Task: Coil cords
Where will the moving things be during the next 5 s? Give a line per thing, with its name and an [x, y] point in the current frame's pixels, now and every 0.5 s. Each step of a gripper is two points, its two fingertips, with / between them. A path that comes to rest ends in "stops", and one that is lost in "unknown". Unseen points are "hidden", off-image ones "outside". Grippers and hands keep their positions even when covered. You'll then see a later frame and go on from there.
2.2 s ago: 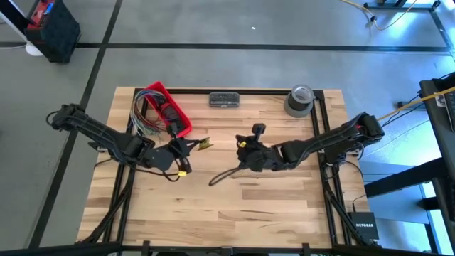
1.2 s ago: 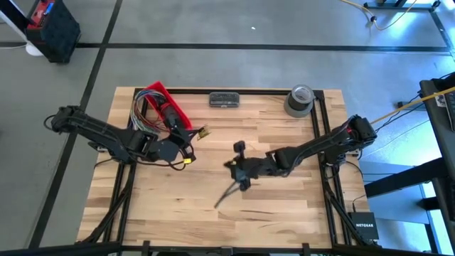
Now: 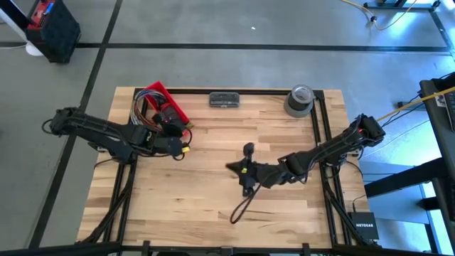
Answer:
small black spool: [187, 124] [191, 128] [198, 141] [203, 147] [207, 147] [208, 147] [206, 150] [203, 139] [206, 134] [203, 139] [201, 137]
thin yellow cord: [200, 139] [205, 142] [213, 143] [213, 148] [213, 148] [213, 148] [213, 149] [213, 147] [215, 146] stops
robot's left gripper: [184, 123]/[184, 124] [190, 123]/[190, 123] [194, 138]/[194, 138] [199, 143]/[199, 143] [202, 143]/[202, 143] [202, 143]/[202, 143] [201, 145]/[201, 145] [199, 136]/[199, 136] [200, 131]/[200, 131] [199, 135]/[199, 136] [196, 134]/[196, 134]
robot's right gripper: [227, 163]/[227, 163] [232, 175]/[232, 175] [253, 135]/[254, 133] [229, 157]/[230, 149] [210, 160]/[211, 152] [209, 156]/[210, 155] [217, 143]/[217, 143] [217, 159]/[217, 159] [217, 161]/[217, 161] [235, 135]/[235, 135] [233, 144]/[233, 143]

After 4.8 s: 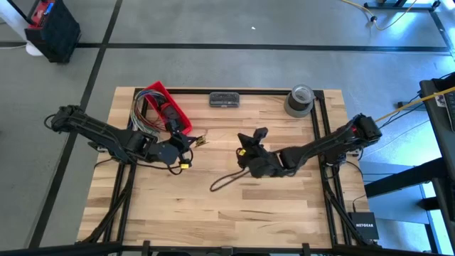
small black spool: [200, 141] [201, 130] [203, 134] [201, 134] [200, 132] [199, 130] [199, 142] [189, 140] hidden [186, 124] [194, 131]
thin yellow cord: [219, 144] [215, 150] [220, 147] [224, 149] [227, 151] [227, 153] [231, 153] [232, 153] [232, 156] [234, 160] [235, 158]
robot's left gripper: [196, 137]/[196, 137] [196, 128]/[196, 128] [198, 132]/[198, 132] [196, 134]/[196, 134] [193, 128]/[193, 128] [192, 126]/[192, 126] [194, 141]/[194, 141] [185, 136]/[185, 136] [180, 131]/[180, 131] [180, 123]/[180, 123] [192, 111]/[192, 112]
robot's right gripper: [239, 134]/[239, 134] [222, 171]/[222, 171] [233, 145]/[233, 145] [247, 130]/[247, 130] [233, 158]/[234, 157] [235, 180]/[235, 180] [249, 139]/[249, 139] [249, 139]/[249, 138] [244, 169]/[244, 169] [246, 198]/[246, 198] [236, 195]/[236, 195]

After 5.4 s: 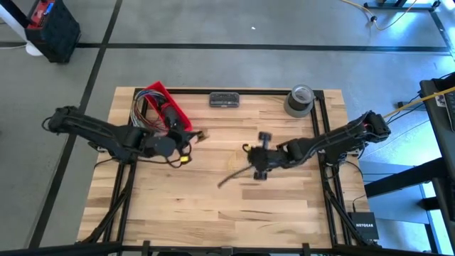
small black spool: [201, 136] [197, 144] [199, 148] [202, 154] [203, 153] [205, 159] stops
robot's left gripper: [197, 131]/[197, 131] [193, 141]/[193, 141] [194, 144]/[194, 144] [197, 150]/[197, 150] [198, 149]/[198, 149] [201, 154]/[201, 155] stops
robot's right gripper: [247, 157]/[247, 156] [251, 147]/[253, 141] [222, 152]/[223, 146] [214, 149]/[215, 144] [216, 155]/[216, 151] [216, 156]/[216, 152] [215, 160]/[215, 156] [215, 161]/[215, 157] [218, 156]/[218, 152] stops

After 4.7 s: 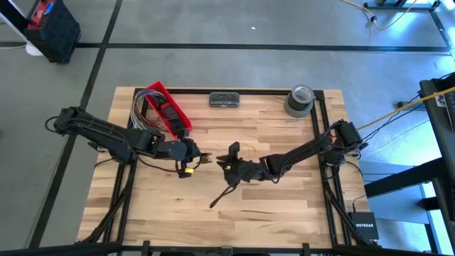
small black spool: [205, 158] [205, 159] [210, 152] [215, 145] [205, 145] [199, 142] [199, 140] [191, 149] [185, 137] [194, 125] [205, 125]
robot's left gripper: [201, 154]/[201, 154] [201, 154]/[201, 154] [201, 153]/[201, 153] [211, 137]/[211, 137] [202, 142]/[202, 143] [192, 142]/[192, 142] [196, 128]/[196, 128] [187, 146]/[187, 146] [186, 139]/[186, 140] [192, 122]/[193, 122] [202, 119]/[202, 120]
robot's right gripper: [218, 161]/[217, 157] [217, 158]/[217, 154] [220, 150]/[220, 149] [214, 167]/[214, 167] [232, 143]/[232, 143] [232, 147]/[232, 147] [223, 173]/[223, 173] [246, 136]/[246, 135] [258, 142]/[258, 141] [238, 173]/[238, 172] [240, 165]/[240, 165]

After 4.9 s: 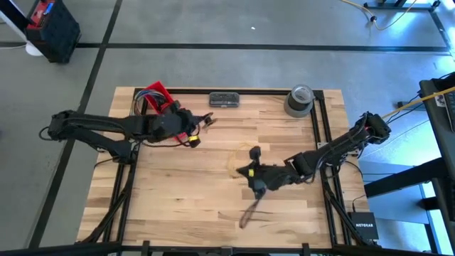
small black spool: [208, 120] [193, 139] hidden [196, 116] [203, 119] [210, 122] [216, 135] [217, 140] [215, 143] stops
robot's left gripper: [203, 116]/[203, 117] [188, 137]/[188, 137] [187, 135]/[187, 135] [195, 109]/[195, 109] [198, 105]/[198, 105] [204, 117]/[204, 118] [211, 130]/[211, 130] [212, 135]/[212, 135] [212, 132]/[212, 132] [216, 143]/[216, 144] [219, 141]/[219, 142]
robot's right gripper: [236, 172]/[236, 172] [258, 132]/[258, 131] [261, 138]/[261, 137] [245, 178]/[245, 177] [247, 168]/[248, 161] [246, 152]/[249, 144] [220, 155]/[222, 146] [220, 152]/[220, 150] [221, 152]/[221, 151] [243, 148]/[245, 141] [247, 153]/[249, 146]

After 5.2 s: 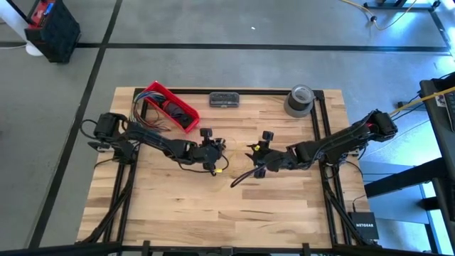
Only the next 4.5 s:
robot's left gripper: [219, 143]/[219, 144] [214, 154]/[213, 161] [194, 155]/[193, 160] [185, 152]/[185, 155] [181, 147]/[181, 150] [176, 146]/[176, 148] stops
robot's right gripper: [246, 153]/[247, 146] [244, 153]/[246, 146] [263, 150]/[263, 144] [275, 143]/[275, 142] [277, 144]/[277, 143] [282, 141]/[282, 140] stops

